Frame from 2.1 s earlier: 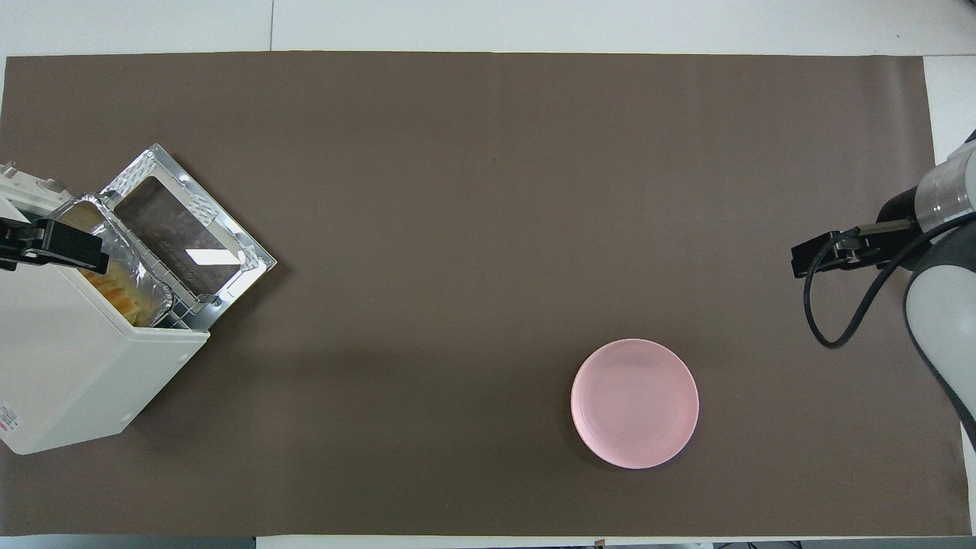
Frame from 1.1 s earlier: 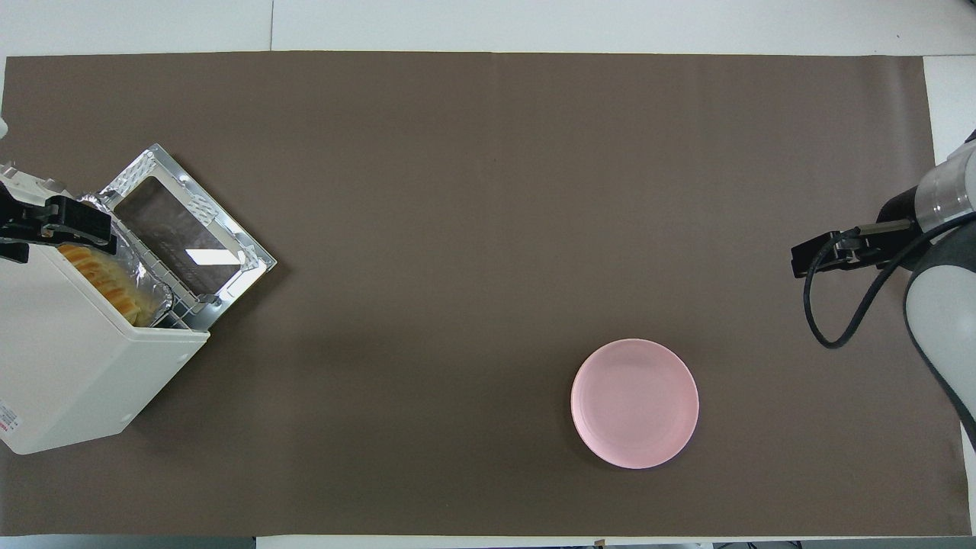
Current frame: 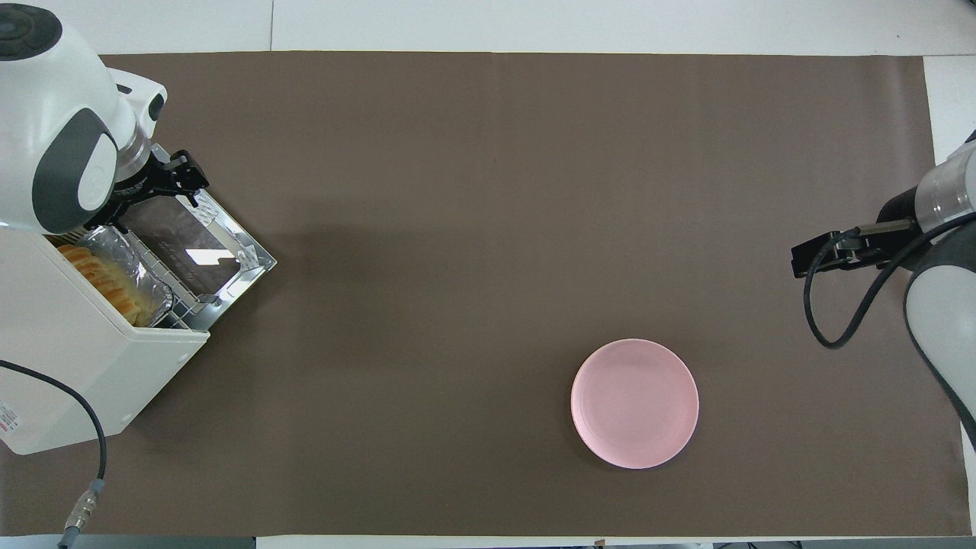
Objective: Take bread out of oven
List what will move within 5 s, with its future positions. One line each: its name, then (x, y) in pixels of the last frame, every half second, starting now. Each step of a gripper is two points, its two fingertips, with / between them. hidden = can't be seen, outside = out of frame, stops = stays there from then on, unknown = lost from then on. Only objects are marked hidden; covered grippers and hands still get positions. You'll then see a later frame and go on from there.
aluminum foil tray: (107, 271) (107, 271) (109, 270) (141, 254) (287, 204) (452, 249) (503, 282) (503, 296) stops
golden ridged bread roll: (101, 284) (101, 284) (102, 282) (135, 265) (285, 203) (441, 245) (490, 277) (490, 290) stops
robot's left gripper: (188, 217)/(124, 242) (195, 239)/(134, 264) (183, 251)/(146, 269) (178, 217)/(177, 217) (360, 189)/(359, 189) (501, 250)/(501, 250) (537, 292)/(536, 292) (563, 289)/(523, 291) (440, 214)/(379, 234) (207, 209)/(137, 230) (128, 272)/(53, 283)
robot's right gripper: (875, 260)/(799, 268) (875, 260)/(799, 268) (875, 260)/(799, 268) (875, 260)/(799, 268) (875, 260)/(799, 268) (875, 260)/(799, 268) (875, 260)/(799, 268) (875, 260)/(799, 268) (875, 260)/(799, 268) (877, 255)/(801, 263) (649, 254)/(584, 256)

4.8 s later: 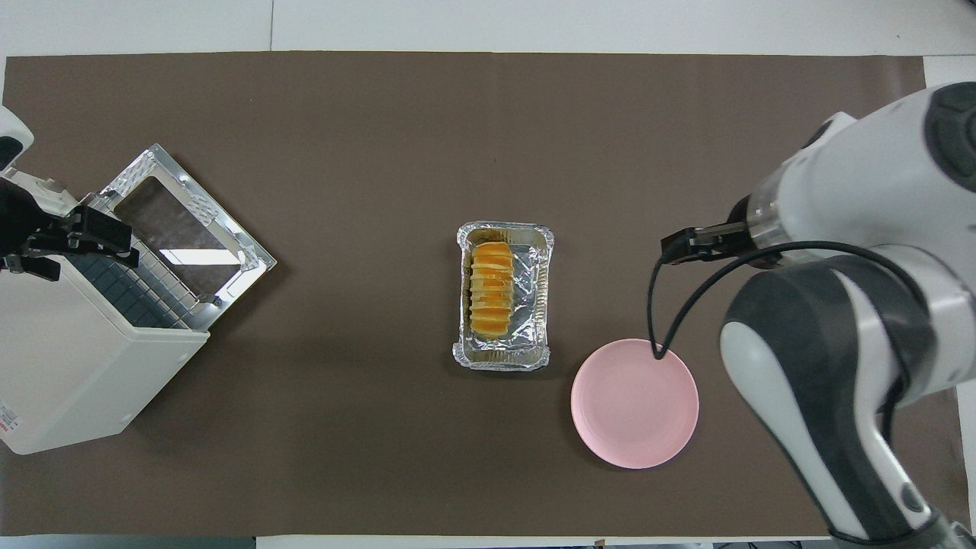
aluminum foil tray: (503, 296) (503, 296) (503, 296) (503, 296) (518, 264) (594, 254) (637, 255) stops
golden ridged bread roll: (490, 290) (490, 290) (490, 290) (490, 290) (506, 258) (578, 249) (619, 250) stops
robot's left gripper: (129, 259)/(54, 272) (131, 276)/(56, 286) (124, 279)/(46, 285) (121, 279)/(43, 284) stops
robot's right gripper: (744, 248)/(672, 256) (594, 274)/(538, 266) (575, 303)/(526, 297) (540, 314)/(520, 310) (555, 277)/(554, 277) (658, 250)/(657, 249) (670, 262)/(669, 262) (694, 237)/(657, 236) (662, 239)/(611, 236) (657, 246)/(609, 242) (638, 253)/(608, 250)

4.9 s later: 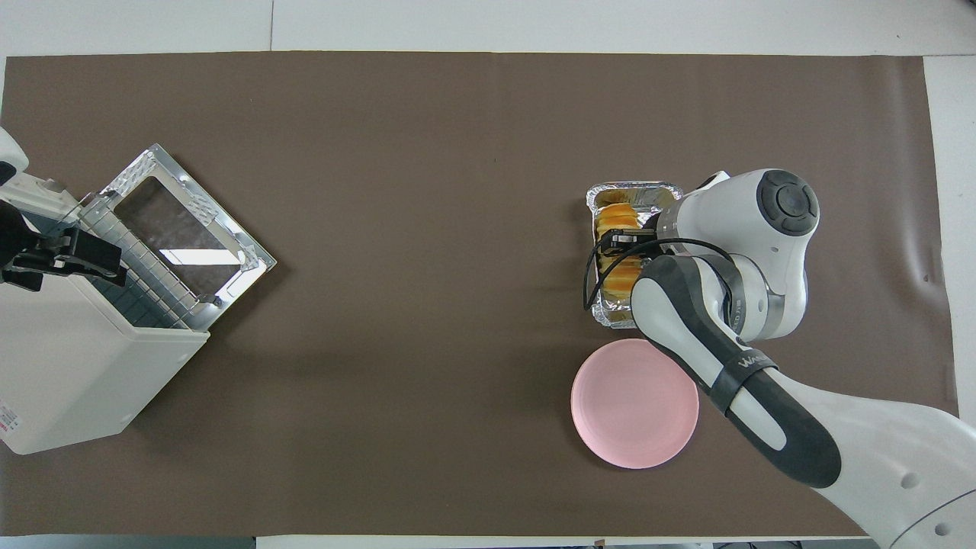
golden ridged bread roll: (618, 250) (622, 250) (656, 293) (647, 348) (639, 404) (632, 401) stops
robot's right gripper: (641, 253)/(606, 250) (631, 249)/(623, 248) (660, 289)/(654, 288) (654, 389)/(648, 389) (643, 405)/(637, 405) (642, 400)/(629, 401) (664, 365)/(608, 371) (752, 301)/(684, 307) (847, 252)/(765, 260) (883, 248)/(798, 251) (898, 251)/(814, 251)

